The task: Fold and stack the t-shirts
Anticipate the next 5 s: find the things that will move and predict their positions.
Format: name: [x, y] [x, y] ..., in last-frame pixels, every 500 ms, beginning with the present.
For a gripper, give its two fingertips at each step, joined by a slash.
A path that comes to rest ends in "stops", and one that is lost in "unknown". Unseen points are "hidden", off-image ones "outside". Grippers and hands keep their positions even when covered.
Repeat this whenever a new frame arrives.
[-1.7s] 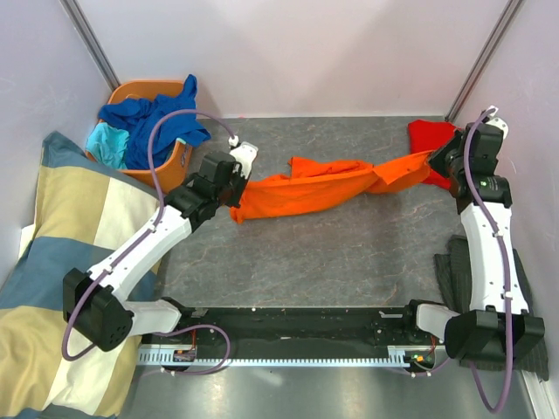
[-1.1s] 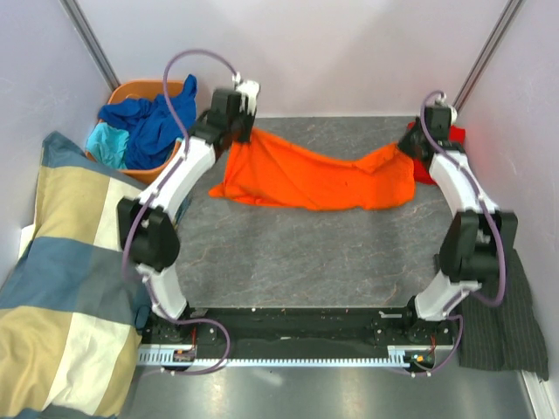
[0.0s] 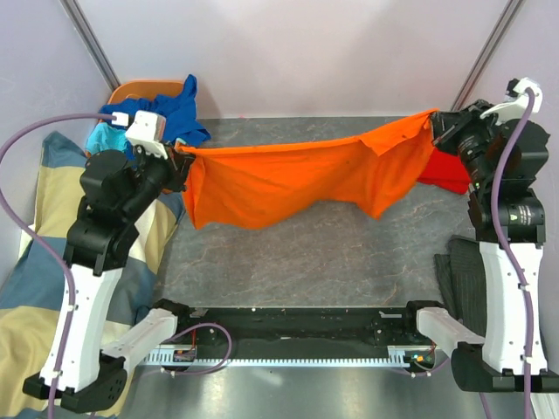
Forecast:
orange t-shirt: [306, 175] [310, 159] [311, 153] [308, 166] [307, 181] [308, 185] [308, 193] [307, 198] stops
robot's left gripper: [194, 152]/[194, 152] [232, 121]/[232, 121] [221, 64]/[221, 64] [221, 183]/[221, 183] [226, 207]/[226, 207] [224, 215]/[224, 215] [225, 225]/[225, 225] [218, 230]/[229, 230] [188, 189]/[213, 189] [229, 204]/[248, 203] [246, 216]/[265, 216]
robot's right gripper: [435, 112]/[435, 112] [416, 94]/[416, 94] [442, 36]/[442, 36] [397, 156]/[397, 156] [386, 205]/[386, 205] [385, 214]/[385, 214] [376, 251]/[376, 251] [368, 258]/[388, 267] [367, 212]/[392, 222] [353, 208]/[378, 214] [337, 197]/[362, 202]

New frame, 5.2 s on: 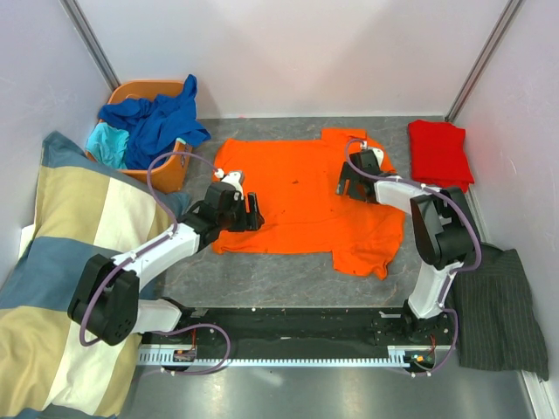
robot's left gripper: [244, 220]/[263, 220] [244, 222]/[263, 222] [242, 228]/[261, 227] [245, 228]/[265, 227] [245, 234]/[265, 233] [246, 232]/[266, 230] [220, 223]/[239, 216] [221, 210]/[240, 202] [222, 209]/[242, 202] stops
robot's right gripper: [343, 191]/[367, 197] [354, 185]/[377, 193] [358, 185]/[383, 193] [365, 217]/[392, 226] [367, 243]/[394, 255] [368, 246]/[395, 259] [368, 246]/[395, 258] [362, 259]/[387, 269] [351, 278]/[373, 286] [358, 271]/[380, 281] [361, 276]/[377, 284]

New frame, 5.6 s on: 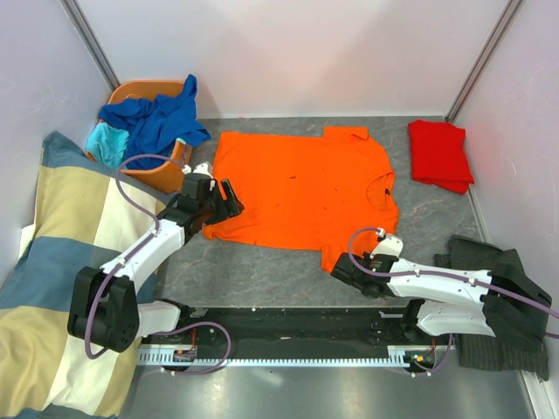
orange t-shirt: [306, 193] [306, 193] [306, 193] [306, 193] [306, 193] [306, 192] [306, 185] [305, 179] stops
robot's left gripper: [222, 214]/[242, 207] [202, 241]/[218, 229] [203, 247]/[213, 237] [203, 242]/[212, 232] [209, 234]/[209, 234] [210, 227]/[210, 227] [207, 208]/[207, 208] [211, 200]/[211, 200] [214, 193]/[214, 193] [216, 193]/[216, 193] [218, 186]/[218, 186]
robot's right gripper: [367, 279]/[367, 279] [359, 270]/[359, 270] [358, 267]/[358, 267] [359, 267]/[359, 267] [360, 266]/[360, 266] [365, 253]/[365, 253] [377, 233]/[377, 233] [380, 208]/[380, 208] [380, 195]/[380, 195] [376, 185]/[376, 185] [374, 175]/[374, 175]

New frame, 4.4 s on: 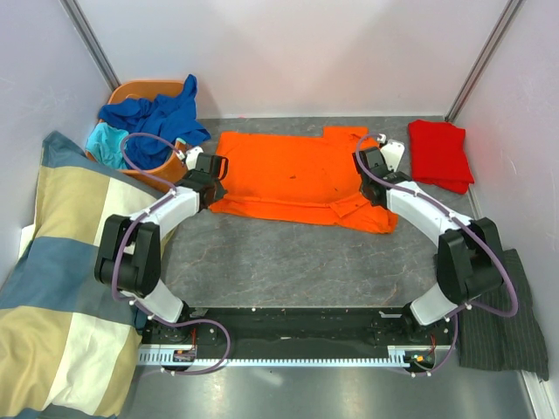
robot's left gripper: [216, 194]/[216, 194] [218, 188]/[218, 188] [217, 185]/[217, 185] [217, 182]/[218, 182] [184, 149]/[209, 135] [207, 201]/[231, 190] [231, 198]/[255, 189] [232, 203]/[256, 195] stops
robot's right gripper: [376, 188]/[376, 188] [374, 178]/[374, 178] [373, 172]/[373, 172] [375, 167]/[376, 167] [384, 141]/[410, 154] [358, 174]/[386, 183] [335, 186]/[361, 193] [328, 193]/[354, 199] [326, 192]/[351, 198] [323, 187]/[348, 193] [331, 198]/[357, 204]

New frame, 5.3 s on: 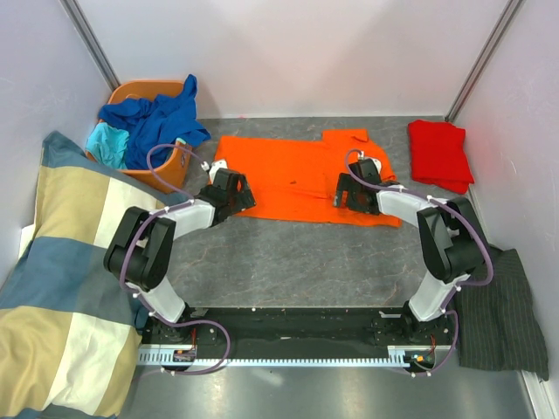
robot's left gripper: [225, 209]/[249, 200] [221, 223]/[245, 213] [218, 227]/[242, 217] [217, 227]/[241, 217] [216, 227]/[241, 217] [215, 228]/[239, 218] [214, 226]/[238, 216] [215, 224]/[239, 214] [214, 224]/[238, 215] [212, 219]/[231, 213] [212, 226]/[224, 223]
robot's right gripper: [339, 204]/[365, 209] [345, 212]/[372, 217] [335, 202]/[361, 208] [325, 203]/[349, 211] [321, 196]/[345, 203] [309, 171]/[331, 178] [314, 162]/[338, 166] [326, 208]/[353, 209] [324, 215]/[352, 213] stops

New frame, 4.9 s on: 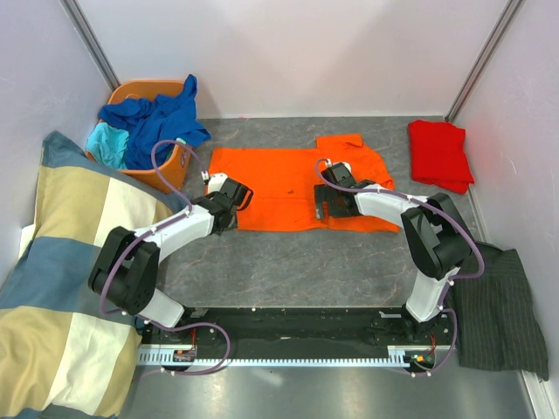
robot's left gripper: [212, 225]/[226, 223] [210, 231]/[221, 229] [210, 229]/[221, 227] [212, 224]/[222, 222] [213, 224]/[221, 223] [216, 226]/[218, 226] [215, 225]/[215, 225] [204, 220]/[204, 220] [195, 221]/[195, 221] [184, 226]/[184, 226] [179, 213]/[186, 210]

